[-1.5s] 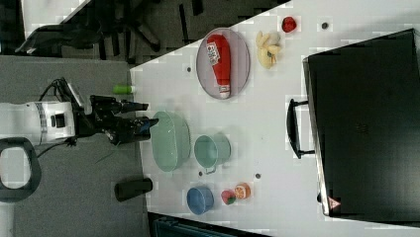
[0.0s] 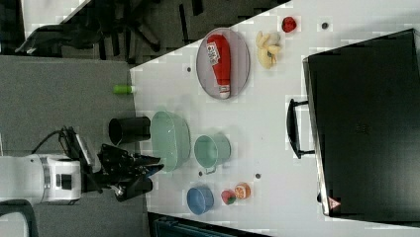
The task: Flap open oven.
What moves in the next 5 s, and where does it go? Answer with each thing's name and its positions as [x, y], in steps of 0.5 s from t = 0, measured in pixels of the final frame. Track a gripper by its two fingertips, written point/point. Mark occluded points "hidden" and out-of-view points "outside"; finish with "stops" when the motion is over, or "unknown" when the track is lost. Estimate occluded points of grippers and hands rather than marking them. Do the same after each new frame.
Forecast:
oven door with black handle: [310, 127] [310, 127] [310, 127] [310, 127] [310, 127] [310, 127] [306, 127] [302, 127] [300, 126] stops
black robot gripper: [160, 159]/[163, 166] [202, 162]/[206, 168] [245, 149]/[251, 153] [277, 138]/[283, 140] [293, 138]/[300, 139] [306, 138]/[312, 137] [298, 136]/[305, 135] [292, 135]/[298, 135] [286, 136]/[292, 136] [280, 136]/[286, 136] [266, 124]/[271, 125]

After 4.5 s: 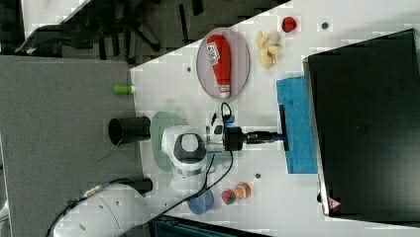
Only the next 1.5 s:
black robot gripper: [280, 136]/[286, 137] [268, 124]/[273, 125] [210, 114]/[214, 118] [177, 109]/[181, 115]

